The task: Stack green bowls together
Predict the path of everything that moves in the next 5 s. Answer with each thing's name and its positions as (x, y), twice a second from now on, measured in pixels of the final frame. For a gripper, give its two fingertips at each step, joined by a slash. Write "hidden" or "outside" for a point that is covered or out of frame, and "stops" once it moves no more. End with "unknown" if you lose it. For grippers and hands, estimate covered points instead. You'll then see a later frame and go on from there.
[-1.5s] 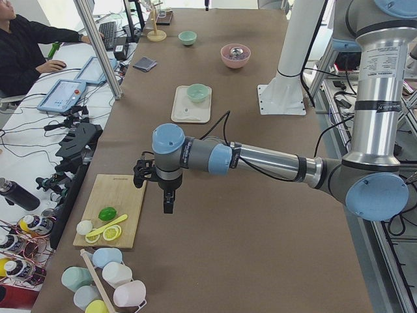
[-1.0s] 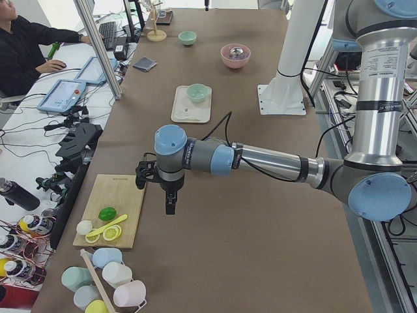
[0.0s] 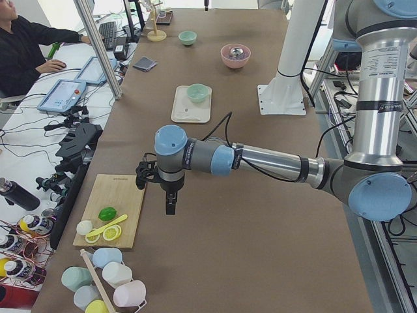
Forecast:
robot's left gripper: (172, 212)/(174, 190) (171, 212)/(174, 190) (172, 213)/(174, 190) (172, 213)/(174, 190) (171, 212)/(173, 189) (170, 214)/(173, 192) (171, 214)/(173, 191) (169, 211)/(172, 189) (173, 209)/(175, 187) (165, 194)/(169, 172) (174, 170)/(175, 152)

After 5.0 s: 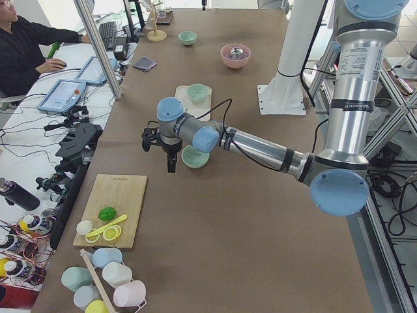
robot's left gripper: (172, 171)/(174, 153) (186, 165)/(187, 149) (189, 170)/(190, 155) (190, 169)/(191, 159) (192, 169)/(192, 161) (192, 169)/(193, 163) (192, 168)/(192, 164) stops

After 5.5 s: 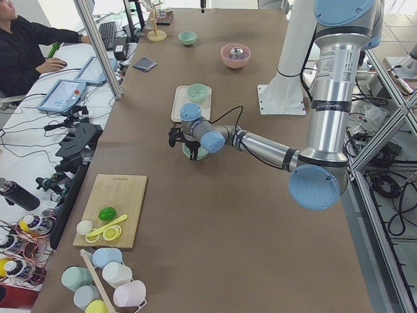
green bowl: (195, 149) (192, 135) (189, 121) (185, 107) (187, 103) (188, 99) (189, 97) (189, 97) (190, 93) (193, 88) (195, 86)
robot's left gripper: (195, 158)/(195, 158) (194, 149)/(194, 148) (190, 131)/(190, 130) (186, 115)/(186, 114) (185, 110)/(185, 109) (189, 106)/(189, 106) (190, 105)/(190, 105) (190, 105)/(190, 104) (190, 104)/(190, 104) (195, 97)/(195, 96) (195, 91)/(195, 90)
robot's right gripper: (203, 14)/(205, 9) (200, 13)/(201, 8) (194, 18)/(195, 13) (192, 27)/(192, 21) (189, 33)/(190, 27) (189, 35)/(189, 29) (189, 35)/(189, 31) (189, 34)/(189, 34) (187, 33)/(187, 32) (184, 31)/(184, 31) (183, 30)/(183, 30)

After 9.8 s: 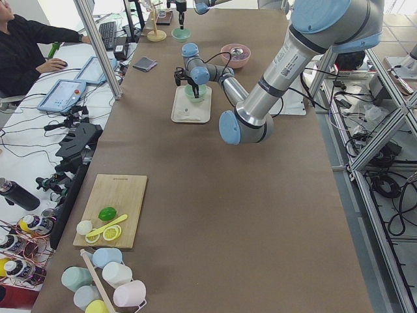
green bowl: (180, 35) (180, 34) (180, 33) (179, 28) (185, 42) (194, 60) (196, 72) (196, 78) (196, 81) (196, 84) (196, 85)
robot's left gripper: (197, 98)/(197, 97) (196, 99)/(196, 95) (195, 98)/(193, 86) (188, 101)/(187, 89) (172, 120)/(174, 107) (169, 126)/(171, 112) (169, 130)/(171, 116) (169, 132)/(171, 118) stops
robot's right gripper: (182, 30)/(182, 30) (182, 30)/(182, 30) (181, 28)/(181, 28) (181, 22)/(181, 22) (187, 34)/(187, 34) (196, 54)/(196, 54) (197, 67)/(197, 66) (196, 71)/(196, 71) (196, 74)/(196, 74) (196, 77)/(196, 77) (196, 78)/(196, 78)

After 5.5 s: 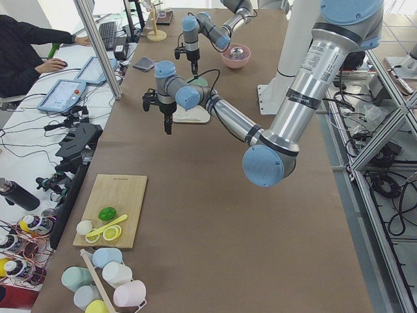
robot's left gripper: (169, 134)/(171, 120) (169, 134)/(171, 120) (169, 134)/(171, 120) (169, 134)/(171, 120) (169, 134)/(171, 120) (170, 134)/(171, 120) (169, 134)/(171, 120) (169, 133)/(171, 120) (166, 138)/(167, 123) (159, 154)/(161, 138) (152, 171)/(156, 152)
robot's right gripper: (196, 80)/(196, 79) (196, 80)/(196, 79) (195, 81)/(195, 80) (195, 81)/(195, 81) (196, 81)/(196, 81) (196, 82)/(196, 81) (196, 82)/(196, 81) (193, 82)/(194, 76) (190, 64)/(191, 56) (186, 37)/(186, 29) (194, 12)/(195, 6)

